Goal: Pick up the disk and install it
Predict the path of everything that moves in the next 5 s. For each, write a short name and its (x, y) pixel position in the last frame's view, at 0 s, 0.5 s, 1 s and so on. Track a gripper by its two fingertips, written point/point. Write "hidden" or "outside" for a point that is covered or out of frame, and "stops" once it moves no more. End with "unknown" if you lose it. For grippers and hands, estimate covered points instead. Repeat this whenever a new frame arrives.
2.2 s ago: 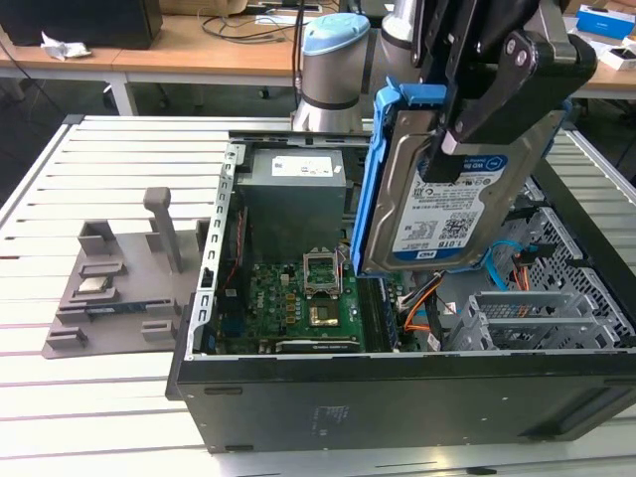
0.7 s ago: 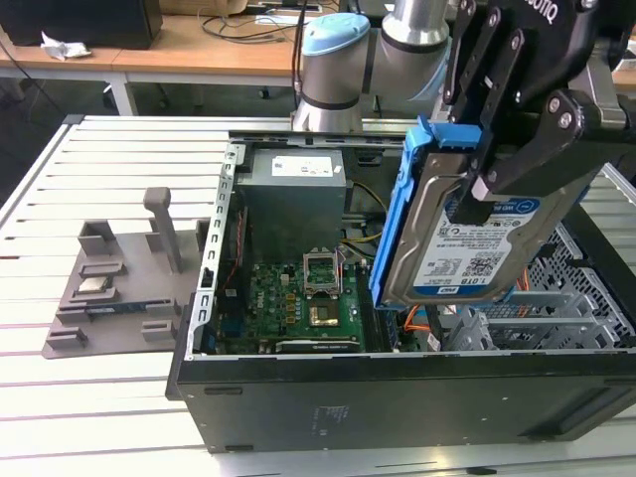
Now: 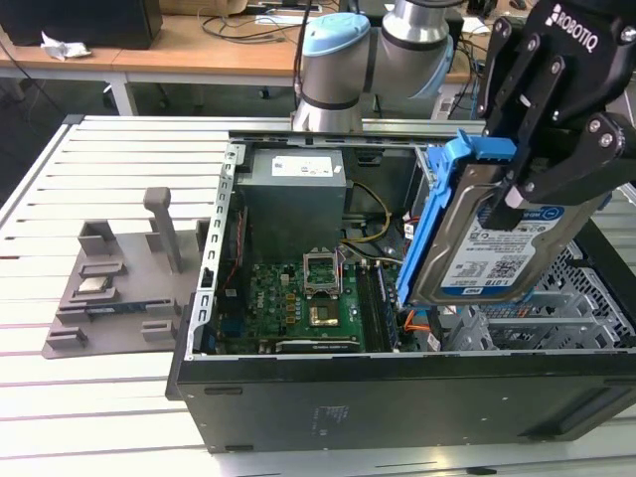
hard drive in blue caddy: (504, 222) (519, 222) (534, 223) (550, 224) (563, 225) (567, 225) (571, 225) (575, 225) (571, 232) (566, 240) (561, 249)
gripper: (491, 189)/(506, 216) (510, 190)/(525, 216) (528, 192)/(544, 217) (545, 191)/(562, 216) (566, 191)/(584, 214) (574, 192)/(592, 215) (574, 192)/(592, 215) (575, 192)/(593, 215) (585, 196)/(603, 219) (582, 202)/(599, 226) (580, 206)/(597, 230)

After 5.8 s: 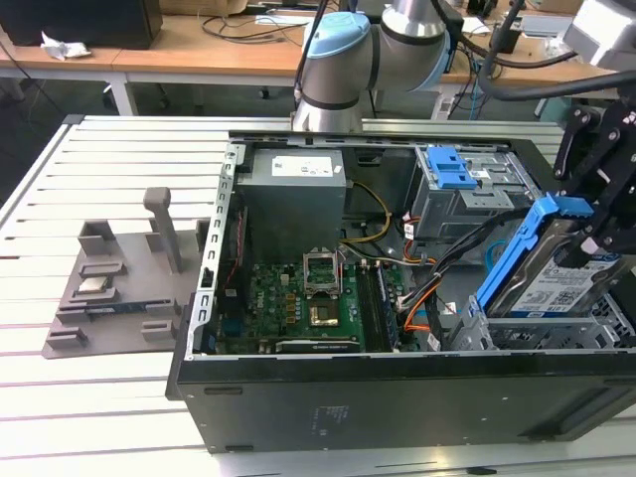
hard drive in blue caddy: (553, 263) (545, 277) (538, 291) (531, 305) (524, 319) (521, 325) stops
gripper: (559, 234)/(574, 257) (553, 243)/(567, 266) (548, 250)/(561, 273) (547, 250)/(561, 273) (546, 247)/(563, 277) (548, 252)/(560, 272) (553, 262)/(554, 263) (555, 262)/(556, 263) (564, 262)/(564, 262) (579, 261)/(580, 261) (588, 260)/(588, 261)

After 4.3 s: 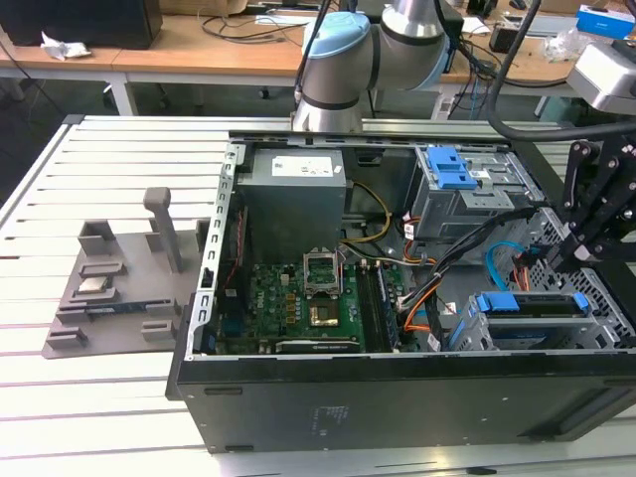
gripper: (572, 261)/(572, 262) (585, 260)/(586, 261) (595, 260)/(596, 260) (603, 256)/(603, 256) (599, 245)/(599, 246) (590, 237)/(590, 237) (569, 238)/(569, 238) (563, 235)/(563, 235) (563, 235)/(563, 235) (558, 228)/(568, 242) (556, 229)/(565, 243)

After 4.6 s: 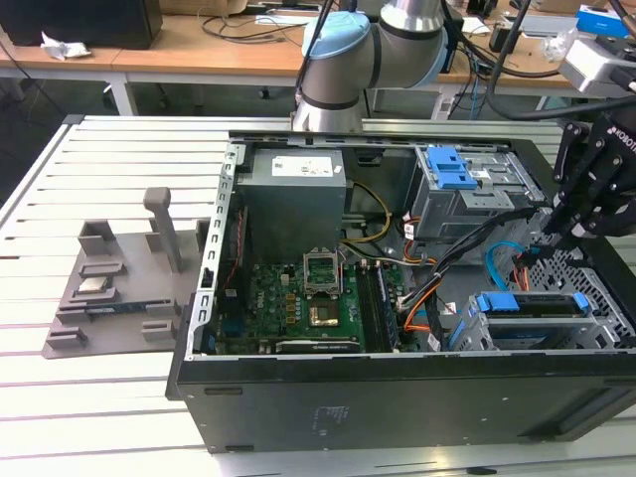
black power connector with orange wires: (543, 251) (543, 251) (543, 251) (543, 251) (543, 251) (543, 251) (543, 252) (543, 255) (543, 259) (545, 264) (547, 269)
gripper: (558, 228)/(568, 242) (555, 229)/(565, 243) (552, 233)/(561, 248) (550, 237)/(559, 251) (544, 241)/(553, 255) (544, 241)/(553, 255) (547, 246)/(550, 250) (548, 248)/(551, 253) (551, 253)/(554, 258) (551, 256)/(555, 261) (553, 261)/(556, 266)

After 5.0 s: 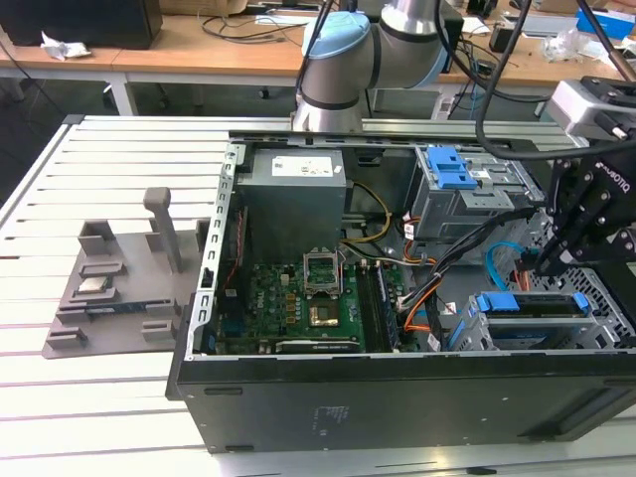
black power connector with orange wires: (547, 269) (548, 275) (551, 282) (554, 288) (556, 293) stops
gripper: (553, 261)/(556, 266) (555, 267)/(559, 272) (558, 274)/(562, 280) (559, 280)/(563, 285) (560, 283)/(564, 288) (562, 285)/(565, 291) (562, 285)/(566, 290) (562, 285)/(566, 290) (561, 287)/(564, 293) stops

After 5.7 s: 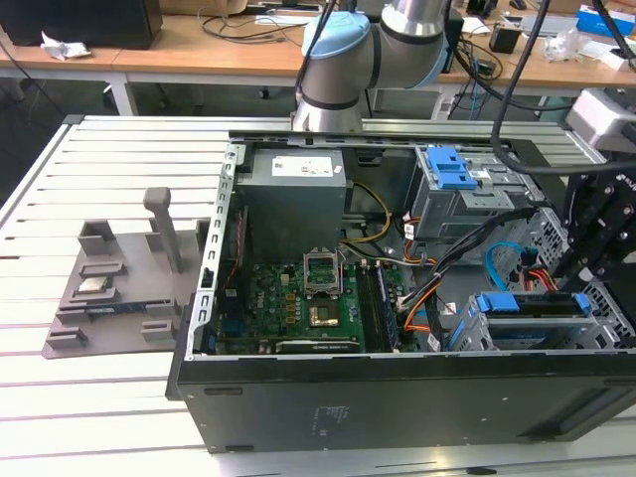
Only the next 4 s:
gripper: (568, 272)/(575, 283) (576, 264)/(578, 267) (583, 258)/(583, 258) (585, 255)/(585, 255) (585, 255)/(586, 255) (585, 254)/(586, 255) (583, 251)/(588, 259) (579, 245)/(590, 261) (569, 240)/(580, 255)

